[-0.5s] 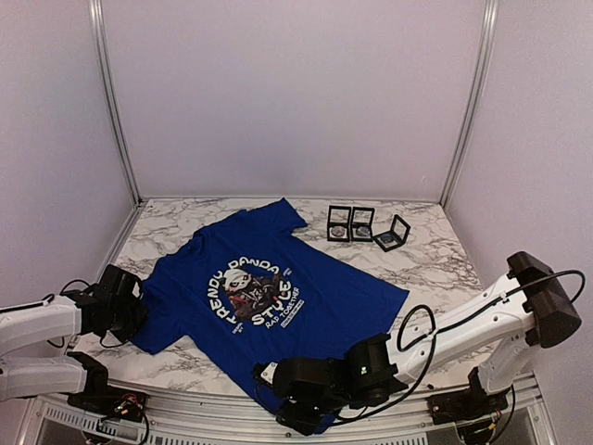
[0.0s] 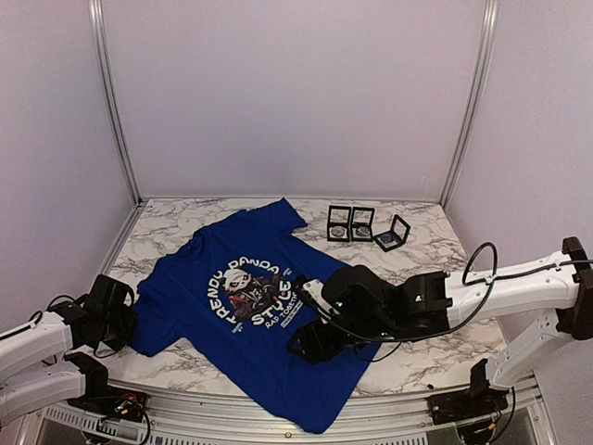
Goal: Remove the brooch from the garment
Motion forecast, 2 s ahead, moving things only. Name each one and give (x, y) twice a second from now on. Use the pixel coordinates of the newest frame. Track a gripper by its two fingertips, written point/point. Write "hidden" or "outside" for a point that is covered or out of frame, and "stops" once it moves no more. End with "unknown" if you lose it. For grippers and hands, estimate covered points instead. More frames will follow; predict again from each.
left gripper: (130, 329)/(124, 336) (153, 270)/(154, 278) (183, 218)/(190, 227) (197, 202)/(205, 207) (210, 187)/(220, 186)
right gripper: (290, 351)/(288, 345) (316, 291)/(315, 285) (335, 245)/(336, 239) (343, 227)/(346, 224) (351, 209)/(357, 209)

